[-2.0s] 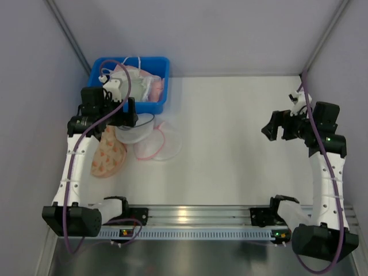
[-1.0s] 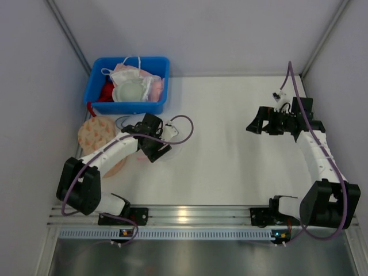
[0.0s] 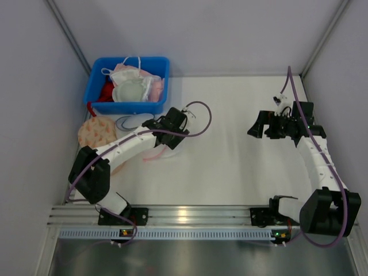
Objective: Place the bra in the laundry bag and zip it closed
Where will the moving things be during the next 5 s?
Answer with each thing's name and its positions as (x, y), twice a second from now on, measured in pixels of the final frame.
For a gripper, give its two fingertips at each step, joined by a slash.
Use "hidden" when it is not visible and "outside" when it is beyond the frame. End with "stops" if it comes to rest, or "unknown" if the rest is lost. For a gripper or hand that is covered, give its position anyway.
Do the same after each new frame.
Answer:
pink-trimmed mesh laundry bag: (160, 141) (160, 141) (182, 141) (219, 145) (221, 156) (221, 156) (220, 156) (219, 157) (218, 152) (223, 120) (229, 146)
robot's left gripper: (163, 133)/(173, 142) (160, 135)/(165, 139) (178, 133)/(178, 133) (203, 130)/(203, 130) (195, 137)/(195, 137) (194, 133)/(194, 133) (192, 133)/(192, 133) (192, 133)/(192, 133) (191, 131)/(191, 131) (191, 104)/(191, 104) (196, 125)/(196, 125)
robot's right gripper: (248, 132)/(264, 132) (248, 134)/(264, 134) (248, 135)/(264, 135) (248, 137)/(264, 136) (240, 126)/(251, 127) (227, 130)/(234, 133) (226, 139)/(236, 140) (229, 139)/(238, 140) (231, 138)/(231, 138) (251, 109)/(251, 109) (255, 137)/(255, 137)

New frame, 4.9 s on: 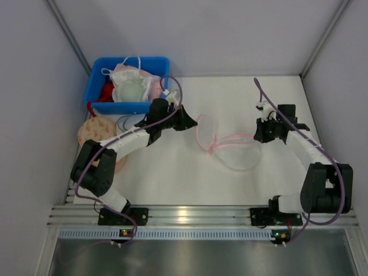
pink-trimmed mesh laundry bag: (229, 146) (226, 148) (225, 148) (225, 146) (224, 145) (218, 131) (217, 124) (219, 119) (230, 118) stops
robot's left gripper: (197, 123)/(197, 123) (198, 117)/(201, 118) (222, 124)/(225, 127) (224, 127)/(226, 131) (226, 132)/(227, 136) (219, 119)/(219, 119) (217, 112)/(217, 112) (219, 105)/(219, 105) (216, 97)/(221, 98) (191, 63)/(205, 65) (117, 56)/(130, 51)
robot's right gripper: (255, 137)/(255, 137) (254, 135)/(254, 135) (250, 133)/(250, 133) (250, 129)/(250, 129) (247, 126)/(247, 126) (250, 119)/(257, 113) (236, 117)/(248, 116) (241, 116)/(241, 116) (257, 119)/(259, 119) (250, 109)/(269, 108) (272, 87)/(290, 89)

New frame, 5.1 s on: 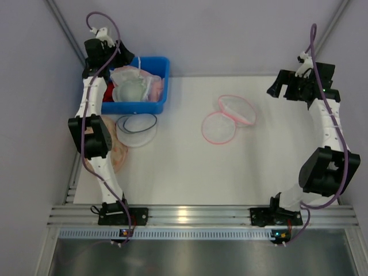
pink bra: (143, 82) (143, 82) (143, 82) (143, 82) (143, 82) (144, 81) (150, 71) (155, 58) (157, 62) (180, 91) (217, 125)
robot's left gripper: (123, 58)/(133, 56) (154, 73)/(157, 73) (158, 87)/(158, 87) (154, 87)/(162, 87) (158, 87)/(162, 88) (161, 87)/(161, 87) (146, 56)/(146, 56) (149, 41)/(149, 41) (146, 32)/(146, 32) (176, 78)/(176, 78) (218, 105)/(218, 105)
robot's right gripper: (268, 91)/(286, 94) (265, 100)/(282, 103) (264, 102)/(281, 105) (263, 104)/(280, 108) (263, 105)/(280, 109) (264, 106)/(280, 109) (265, 106)/(281, 110) (266, 107)/(284, 108) (265, 109)/(283, 109) (255, 108)/(267, 107) (249, 100)/(260, 96)

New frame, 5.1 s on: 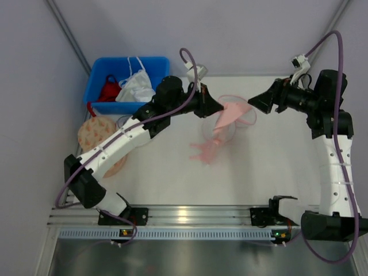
pink bra: (222, 130) (226, 138) (228, 141) (228, 143) (228, 145) (237, 146) (286, 132) (272, 138) (239, 157) (225, 161) (226, 163)
robot's left gripper: (223, 106)/(223, 106) (238, 116)/(238, 116) (245, 119)/(245, 119) (249, 121)/(249, 121) (247, 125)/(247, 125) (238, 123)/(250, 127) (196, 94)/(211, 95) (173, 105)/(188, 104) (154, 119)/(169, 117) (154, 128)/(168, 127) (165, 151)/(175, 147)
robot's right gripper: (249, 100)/(260, 96) (253, 112)/(265, 111) (251, 123)/(260, 123) (250, 128)/(251, 128) (253, 129)/(253, 129) (262, 123)/(262, 123) (304, 109)/(304, 109) (254, 138)/(254, 138) (211, 149)/(211, 149) (200, 141)/(203, 140) (225, 163)/(225, 163)

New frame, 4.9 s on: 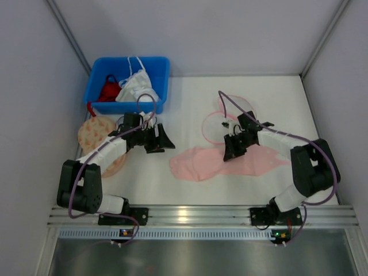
pink bra: (227, 162) (222, 166) (224, 163) (224, 163) (221, 162) (217, 161) (217, 162) (217, 162) (216, 161) (210, 160) (201, 160)
robot's left gripper: (165, 150)/(175, 147) (162, 156)/(172, 154) (159, 161)/(166, 159) (164, 165)/(168, 163) (166, 147)/(166, 147) (180, 153)/(180, 153) (188, 153)/(197, 151) (189, 137)/(199, 137) (187, 137)/(197, 138) (180, 136)/(191, 135) (168, 141)/(180, 139)
robot's right gripper: (224, 160)/(225, 160) (210, 170)/(211, 169) (214, 163)/(216, 163) (213, 163)/(216, 163) (205, 164)/(208, 164) (203, 146)/(206, 145) (264, 142)/(277, 140) (264, 170)/(276, 157) (260, 174)/(264, 163) (259, 159)/(259, 159) (222, 157)/(222, 157)

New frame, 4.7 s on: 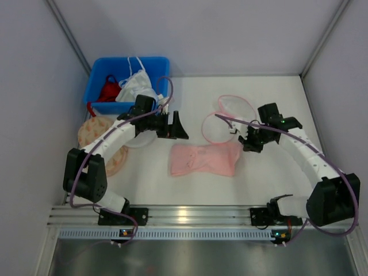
pink bra: (205, 159) (197, 162) (195, 162) (195, 162) (195, 162) (195, 161) (195, 159) (196, 157) (197, 159) (198, 161) (197, 162)
robot's left gripper: (177, 137)/(188, 137) (159, 147)/(172, 143) (158, 154)/(167, 151) (161, 157)/(167, 154) (162, 157)/(167, 154) (162, 158)/(167, 155) (166, 157)/(166, 157) (173, 146)/(173, 146) (199, 153)/(199, 153) (207, 157)/(207, 157) (207, 160)/(207, 160)
robot's right gripper: (244, 149)/(244, 149) (210, 160)/(210, 160) (205, 160)/(208, 149) (228, 161)/(237, 160) (223, 162)/(230, 165) (223, 164)/(224, 164) (224, 159)/(224, 159) (219, 155)/(219, 155) (211, 157)/(211, 157) (213, 156)/(221, 160) (208, 154)/(218, 162)

